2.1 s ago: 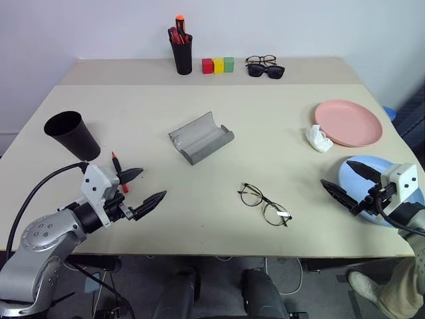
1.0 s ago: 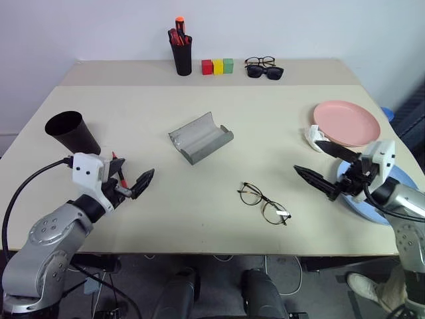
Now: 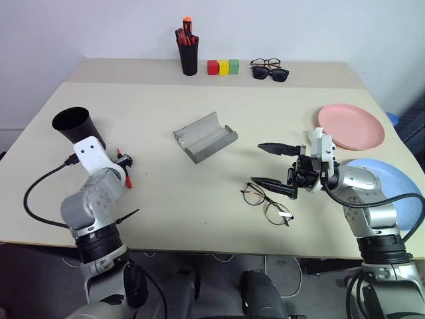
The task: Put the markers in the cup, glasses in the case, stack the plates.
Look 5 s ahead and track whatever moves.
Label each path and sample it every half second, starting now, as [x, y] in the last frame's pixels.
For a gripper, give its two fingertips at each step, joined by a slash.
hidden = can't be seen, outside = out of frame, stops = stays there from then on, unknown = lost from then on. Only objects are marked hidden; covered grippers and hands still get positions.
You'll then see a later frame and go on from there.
red and black marker: [124, 169] [120, 167] [109, 135] [52, 62] [54, 70] [56, 78] [58, 86] [59, 92] hidden [68, 135] [68, 136]
white marker with black cap: hidden [84, 194] [84, 194] [84, 193] [83, 194] [82, 195] [81, 195] [81, 195] [81, 195] hidden [71, 200]
gray glasses case: [206, 138] [206, 138] [205, 137] [204, 137] [203, 137] [202, 137] [201, 137] [201, 137] [199, 137] [192, 138] [192, 137]
round thin-framed glasses with white tag: [267, 204] [267, 204] [267, 204] [265, 203] [264, 202] [263, 202] [262, 202] [262, 202] [261, 202] [255, 200] [254, 200]
blue plate: [386, 194] [384, 193] [384, 193] [382, 192] [380, 191] [379, 191] [378, 190] [378, 190] [376, 189] [368, 183] [367, 183]
crumpled white tissue: [321, 142] [321, 142] [321, 141] [319, 140] [318, 140] [318, 139] [317, 139] [317, 139] [315, 138] [306, 135] [306, 135]
left gripper: [97, 168]/[127, 159] [113, 161]/[119, 159] [104, 118]/[109, 117] [44, 48]/[51, 47] [46, 57]/[53, 56] [47, 66]/[54, 65] [49, 75]/[55, 73] [48, 83]/[61, 82] [60, 91]/[95, 93] [126, 115]/[149, 126] [76, 181]/[89, 200]
right gripper: [258, 146]/[250, 178] [258, 144]/[250, 177] [256, 142]/[248, 175] [252, 140]/[243, 171] [253, 137]/[243, 168] [254, 135]/[242, 166] [255, 135]/[242, 165] [259, 139]/[246, 169] [262, 139]/[249, 169] [269, 146]/[258, 176] [260, 152]/[255, 186]

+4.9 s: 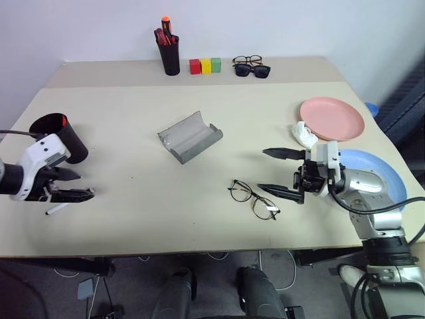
red and black marker: [67, 136] [69, 135] [67, 136] hidden [72, 134] [63, 130] [58, 124] [66, 126] hidden [68, 129] [69, 129]
white marker with black cap: [70, 201] [73, 200] [82, 187] [114, 151] hidden hidden [27, 92] hidden hidden [72, 138] [72, 137]
gray glasses case: [191, 138] [193, 137] [192, 137] [195, 137] [194, 137] [194, 137] [194, 137] [195, 137] [195, 137] [195, 137] [199, 141]
left gripper: [81, 177]/[94, 195] [76, 191]/[84, 207] [98, 177]/[102, 185] [122, 136]/[124, 140] [13, 66]/[19, 70] [9, 67]/[15, 69] [16, 72]/[22, 73] [33, 93]/[59, 89] [99, 100]/[129, 104] [194, 139]/[205, 151] [204, 152]/[208, 157]
right gripper: [262, 151]/[257, 185] [256, 154]/[251, 187] [257, 151]/[251, 184] [258, 148]/[251, 179] [256, 141]/[249, 173] [257, 141]/[249, 173] [258, 142]/[250, 173] [258, 142]/[250, 174] [266, 146]/[257, 176] [289, 157]/[275, 186] [299, 162]/[282, 189]

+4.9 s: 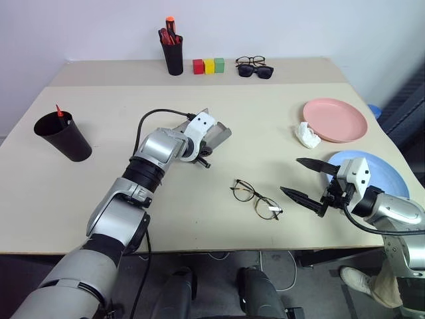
gray glasses case: [201, 136] [192, 161] [211, 171] [228, 171] [228, 169] [227, 168] [225, 167] [217, 167] [212, 168] [209, 168] [209, 168]
round thin-framed glasses with white tag: [256, 199] [258, 200] [267, 202] [272, 203] [272, 203] [270, 203] [267, 203] [274, 197] [244, 160] [222, 150] [213, 157]
left gripper: [209, 146]/[212, 152] [188, 174]/[191, 181] [202, 184]/[205, 192] [219, 179]/[223, 195] [210, 175]/[213, 198] [196, 178]/[198, 202] [187, 177]/[191, 201] [183, 174]/[189, 198] [164, 176]/[173, 198] [155, 178]/[165, 200] [160, 168]/[170, 188]
right gripper: [296, 159]/[280, 187] [309, 172]/[294, 200] [316, 178]/[299, 207] [317, 178]/[299, 204] [302, 190]/[287, 213] [279, 196]/[267, 217] [269, 197]/[262, 208] [277, 193]/[274, 197] [248, 159]/[246, 163] [225, 150]/[224, 155] [230, 163]/[227, 170]

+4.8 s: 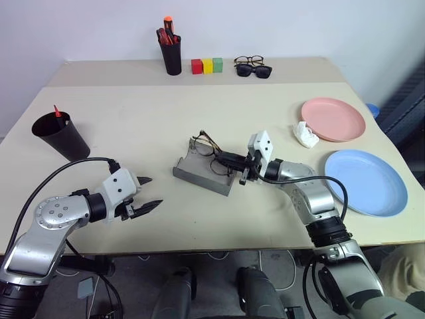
red and black marker: [67, 129] [68, 128] [69, 127] [70, 126] [73, 125] [75, 124] [77, 123] [78, 123] [76, 124] [77, 124] [74, 127]
white marker with black cap: [70, 138] [72, 137] [73, 136] [74, 135] [77, 134] [79, 133] [81, 133] [82, 133] [80, 133] [81, 133] [77, 136]
gray glasses case: [208, 167] [210, 168] [212, 168] [214, 168] [215, 168] [216, 167] [217, 167] [216, 168] [214, 173] [213, 177] [208, 177]
round thin-framed glasses with white tag: [213, 154] [213, 161] [213, 168] [212, 173] [213, 173] [214, 172] [215, 172] [215, 172] [214, 172] hidden hidden
blue plate: [367, 183] [370, 185] [373, 187] [376, 189] [376, 189] [376, 189] [376, 189] [377, 189] [376, 189] [376, 189] [371, 185]
crumpled white tissue: [306, 135] [309, 136] [312, 136] [315, 137] [315, 137] [316, 138] [317, 138] [317, 138] [316, 138] [316, 138] [311, 136]
left gripper: [153, 179]/[163, 200] [171, 151]/[181, 171] [189, 123]/[199, 142] [211, 113]/[218, 130] [212, 121]/[219, 138] [214, 129]/[219, 146] [216, 131]/[223, 148] [220, 127]/[227, 142] [216, 140]/[222, 156] [218, 158]/[220, 173] [248, 159]/[252, 182]
right gripper: [216, 154]/[214, 158] [252, 176]/[246, 188] [289, 199]/[277, 219] [317, 218]/[301, 246] [314, 202]/[297, 230] [310, 186]/[293, 214] [307, 176]/[290, 204] [306, 176]/[288, 203] [307, 178]/[288, 204] [317, 172]/[295, 194] [342, 182]/[315, 196]

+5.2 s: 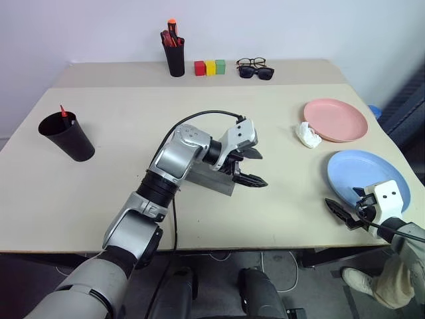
red and black marker: [72, 129] [73, 128] [72, 129] [70, 130] [66, 131] stops
white marker with black cap: [75, 138] [76, 137] [75, 138] [74, 139] [70, 140] stops
blue plate: [369, 183] [370, 183] [371, 175] [362, 125] [351, 107] [338, 115] [332, 116] stops
crumpled white tissue: [308, 136] [309, 136] [308, 136] [307, 135] [305, 134] [303, 134] [302, 134] [302, 134] [304, 124] [309, 116] [313, 117]
left gripper: [263, 158]/[268, 185] [263, 155]/[269, 183] [261, 156]/[269, 183] [253, 151]/[264, 176] [236, 147]/[252, 170] [223, 146]/[242, 166] [221, 146]/[240, 165] [214, 146]/[234, 163] [212, 146]/[233, 163] [208, 143]/[230, 159] [193, 125]/[219, 141]
right gripper: [353, 188]/[325, 199] [339, 189]/[330, 193] [347, 175]/[337, 176] [336, 129]/[329, 132] [323, 112]/[317, 116] [314, 108]/[302, 117] [310, 123]/[285, 137] [305, 132]/[293, 140] [306, 126]/[299, 131] [324, 102]/[315, 110] [334, 107]/[321, 116]

